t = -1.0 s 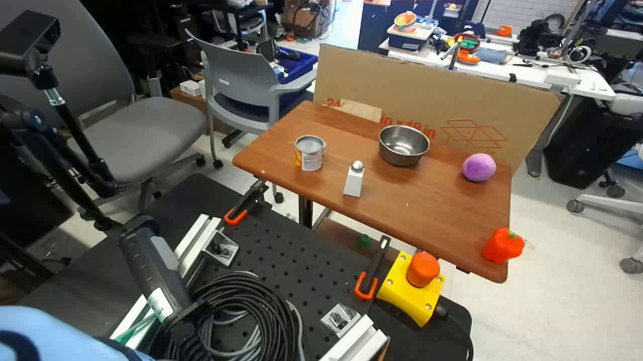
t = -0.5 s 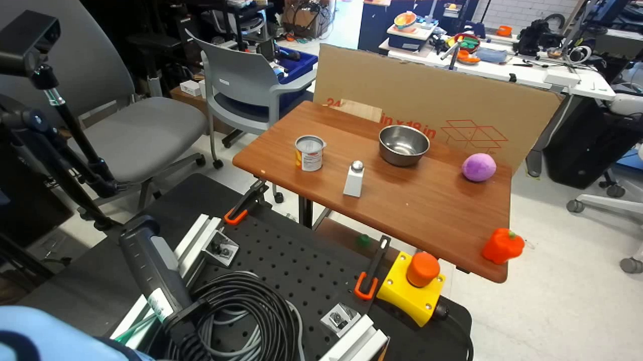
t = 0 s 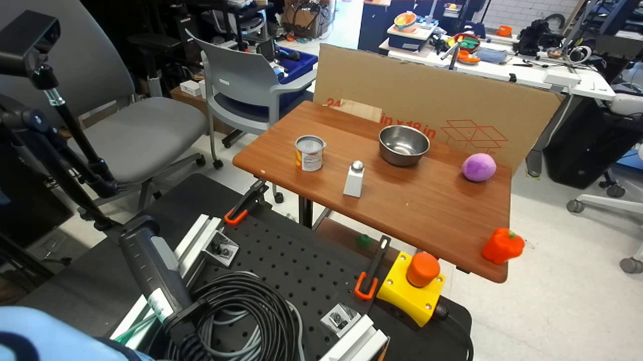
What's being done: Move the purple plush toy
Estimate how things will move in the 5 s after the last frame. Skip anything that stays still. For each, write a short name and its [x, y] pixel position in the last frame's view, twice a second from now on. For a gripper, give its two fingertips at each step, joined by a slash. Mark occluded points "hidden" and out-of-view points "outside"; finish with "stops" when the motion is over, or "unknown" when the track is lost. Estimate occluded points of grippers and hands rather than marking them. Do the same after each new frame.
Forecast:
purple plush toy: [478, 167] [478, 167] [478, 167] [478, 168] [479, 168] [480, 168] [485, 160] [479, 134] [477, 155] [454, 195] [436, 216]
gripper: [606, 34]/[485, 14] [556, 118]/[478, 100] [535, 160]/[478, 142] [520, 172]/[477, 153] [498, 178]/[463, 158] [491, 182]/[466, 168] [491, 174]/[481, 169] [480, 147]/[469, 143] [482, 171]/[467, 167] [456, 213]/[443, 209] [439, 229]/[427, 225]

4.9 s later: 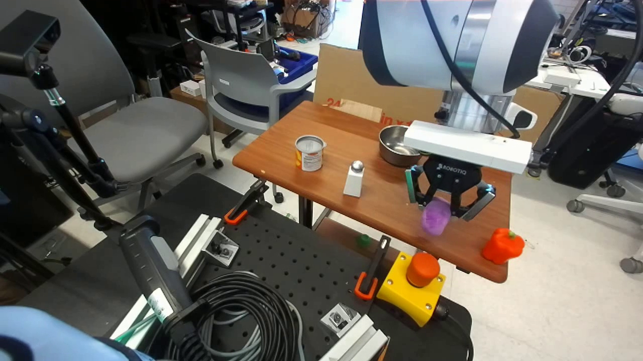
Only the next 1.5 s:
gripper: [440, 229]/[427, 225] [443, 224]/[429, 219] [452, 224]/[412, 213] [465, 152]/[412, 140]

